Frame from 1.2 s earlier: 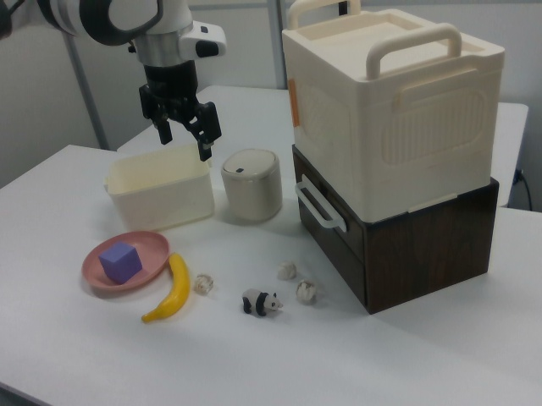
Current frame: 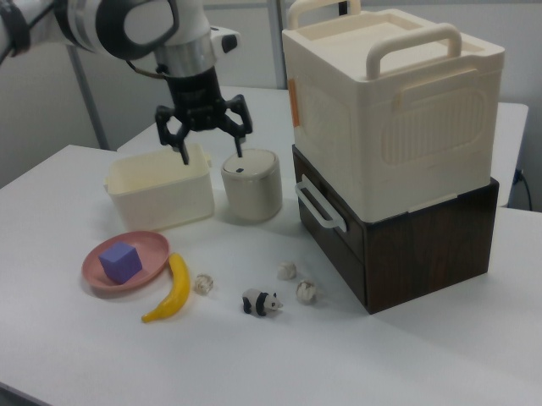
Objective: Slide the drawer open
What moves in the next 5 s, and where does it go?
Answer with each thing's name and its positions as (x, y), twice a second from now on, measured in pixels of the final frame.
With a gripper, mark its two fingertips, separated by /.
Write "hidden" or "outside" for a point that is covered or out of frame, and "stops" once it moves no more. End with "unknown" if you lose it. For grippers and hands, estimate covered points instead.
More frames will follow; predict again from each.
wooden drawer with white handle: (347, 207) (347, 207) (347, 207) (347, 207) (347, 207) (340, 210) (332, 212) (327, 214) stops
gripper: (238, 155)/(189, 161) (280, 170)/(236, 188) (290, 183)/(249, 203) (309, 194)/(273, 217) (317, 195)/(282, 220) (304, 200)/(269, 221) (296, 200)/(259, 218) (261, 208)/(221, 221) (232, 210)/(190, 219) (255, 193)/(217, 199) (269, 204)/(232, 214)

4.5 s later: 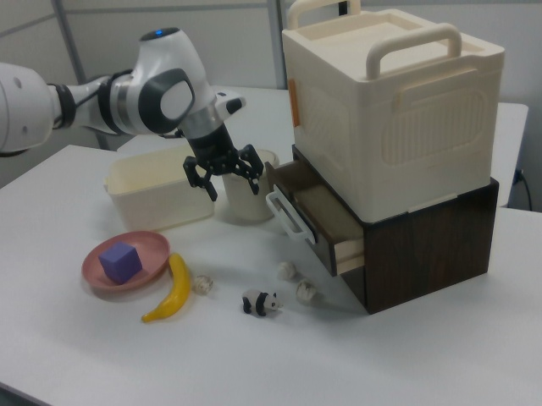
wooden drawer with white handle: (324, 216) (327, 214) (331, 213) (333, 212) (333, 212) (332, 213) (323, 216) (313, 219) (308, 221) (304, 222) (303, 222)
gripper: (254, 191)/(216, 198) (268, 204)/(231, 215) (282, 200)/(246, 212) (282, 194)/(245, 206) (291, 198)/(253, 209) (295, 203)/(258, 217) (286, 207)/(250, 219) (255, 211)/(219, 220) (248, 205)/(213, 210) (227, 183)/(190, 175) (229, 161)/(195, 139)

